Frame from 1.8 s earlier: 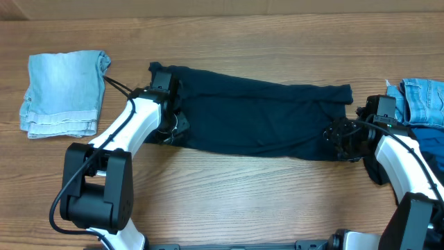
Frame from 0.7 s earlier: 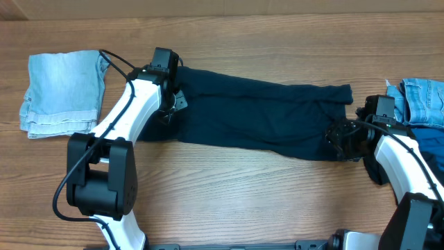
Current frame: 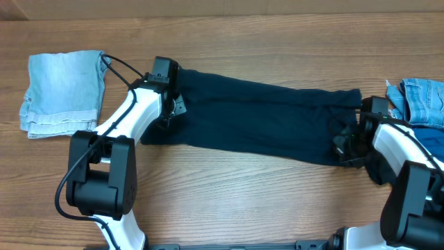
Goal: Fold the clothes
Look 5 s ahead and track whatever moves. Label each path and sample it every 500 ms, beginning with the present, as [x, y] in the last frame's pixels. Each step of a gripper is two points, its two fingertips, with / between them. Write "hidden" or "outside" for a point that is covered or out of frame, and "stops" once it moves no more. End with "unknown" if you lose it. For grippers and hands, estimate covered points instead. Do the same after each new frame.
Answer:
dark navy shirt: [248, 117] [251, 118] [251, 117] [250, 117] [243, 118] [239, 120] stops
robot's left gripper: [165, 114]/[174, 110] [170, 112]/[177, 110] [174, 120]/[181, 119] [164, 123]/[172, 121] [151, 127]/[158, 124] [151, 127]/[159, 124] [150, 127]/[160, 124] [168, 99]/[173, 99] [195, 118]/[198, 119] [177, 111]/[182, 111] [200, 125]/[208, 126]
robot's right gripper: [336, 152]/[340, 157] [331, 127]/[341, 137] [323, 142]/[335, 153] [336, 168]/[336, 168] [349, 171]/[349, 171] [327, 159]/[327, 159] [345, 162]/[347, 165] [322, 138]/[327, 142] [306, 163]/[310, 165] [305, 161]/[312, 165] [289, 139]/[293, 140]

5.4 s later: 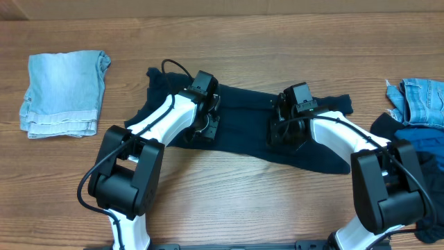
dark navy shirt: [237, 122] [237, 122] [237, 122] [237, 123] [237, 123] [237, 122] [235, 122] [232, 123] [232, 124] [232, 125] [227, 125]
robot's left gripper: [202, 134]/[209, 135] [202, 133]/[209, 135] [202, 134]/[210, 136] [198, 138]/[205, 139] [198, 137]/[207, 139] [198, 137]/[206, 139] [186, 135]/[196, 136] [186, 134]/[197, 136] [186, 134]/[198, 136] [186, 120]/[198, 122] [162, 114]/[163, 114]
robot's right gripper: [270, 136]/[272, 136] [276, 127]/[277, 127] [275, 139]/[277, 139] [290, 131]/[291, 131] [268, 144]/[269, 144] [274, 132]/[277, 132] [295, 162]/[299, 163] [291, 160]/[291, 160] [297, 169]/[297, 169] [303, 156]/[304, 156] [304, 148]/[306, 149]

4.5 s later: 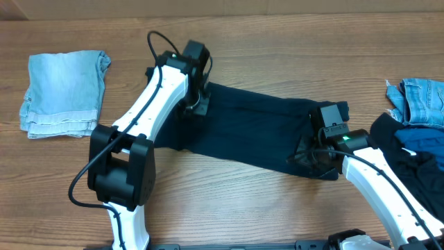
dark navy shirt: [232, 125] [227, 126] [222, 126] [218, 126] stops
robot's left gripper: [186, 116]/[198, 118] [162, 115]/[163, 115] [140, 125]/[140, 125] [137, 108]/[152, 102] [148, 107]/[164, 102] [148, 105]/[164, 101] [147, 105]/[164, 100] [162, 103]/[179, 99] [163, 110]/[177, 103] [166, 110]/[179, 103] [173, 109]/[178, 106]
robot's right gripper: [303, 156]/[304, 156] [304, 149]/[305, 149] [303, 146]/[306, 148] [316, 99]/[331, 109] [320, 96]/[335, 105] [331, 92]/[331, 93] [327, 123]/[334, 127] [303, 111]/[315, 116] [292, 130]/[303, 134] [285, 150]/[287, 150] [284, 148]/[286, 148]

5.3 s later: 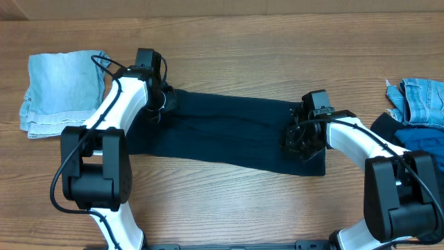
dark navy shirt: [219, 128] [218, 128] [220, 126] [222, 124] [222, 123] [222, 123] [222, 123] [222, 123] [223, 123] [227, 123] [231, 124]
robot's left gripper: [170, 113]/[170, 113] [154, 114]/[164, 111] [155, 103]/[158, 102] [138, 107]/[140, 106] [163, 93]/[168, 92] [167, 85]/[170, 84] [152, 85]/[155, 84] [135, 70]/[142, 67] [117, 59]/[124, 58] [108, 51]/[124, 51] [112, 45]/[133, 46]
robot's right gripper: [284, 148]/[286, 148] [285, 147]/[286, 147] [295, 124]/[298, 125] [312, 119]/[316, 121] [303, 104]/[308, 107] [290, 112]/[291, 112] [299, 111]/[302, 112] [312, 101]/[330, 113] [311, 123]/[331, 136] [306, 149]/[306, 149] [329, 144]/[329, 144]

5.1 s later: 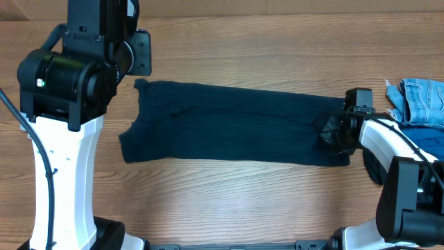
dark navy shirt: [232, 124] [232, 124] [236, 121] [239, 118] stops
robot's left gripper: [116, 44]/[139, 45] [131, 41]/[153, 42] [133, 38]/[157, 40] [131, 31]/[160, 32] [54, 81]/[105, 66] [48, 90]/[96, 68] stops
robot's right gripper: [327, 139]/[328, 140] [327, 112]/[327, 112] [324, 108]/[324, 108] [318, 93]/[325, 98] [349, 87]/[371, 107] [339, 102]/[362, 118] [335, 105]/[351, 120] [332, 108]/[345, 120] [329, 110]/[342, 122] [346, 111]/[358, 126] [329, 112]/[336, 119]

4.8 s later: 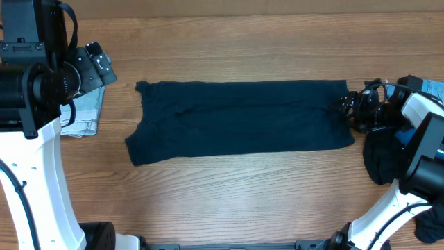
dark navy shirt: [239, 118] [239, 118] [244, 119] [259, 121] [247, 120] [228, 120] [216, 120] stops
robot's right gripper: [328, 107]/[340, 120] [332, 116]/[335, 119] [345, 123]/[345, 123] [366, 115]/[366, 115] [316, 109]/[316, 109] [264, 97]/[264, 97] [206, 102]/[207, 102] [198, 108]/[199, 107] [186, 111]/[205, 106] [216, 125]/[216, 125] [172, 146]/[172, 146]

